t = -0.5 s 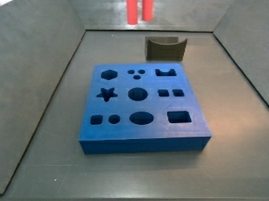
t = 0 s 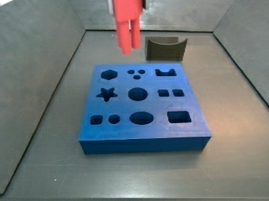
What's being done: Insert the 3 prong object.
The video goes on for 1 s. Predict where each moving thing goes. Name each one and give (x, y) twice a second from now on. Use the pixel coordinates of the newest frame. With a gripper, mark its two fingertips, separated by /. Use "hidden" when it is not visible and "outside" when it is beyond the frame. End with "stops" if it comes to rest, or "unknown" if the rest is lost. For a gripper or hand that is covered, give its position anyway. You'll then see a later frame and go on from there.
red three-prong peg: (128, 22) (135, 36) (137, 49)
robot gripper: (112, 13)/(145, 8) (124, 35)/(149, 28) (127, 50)/(150, 42)

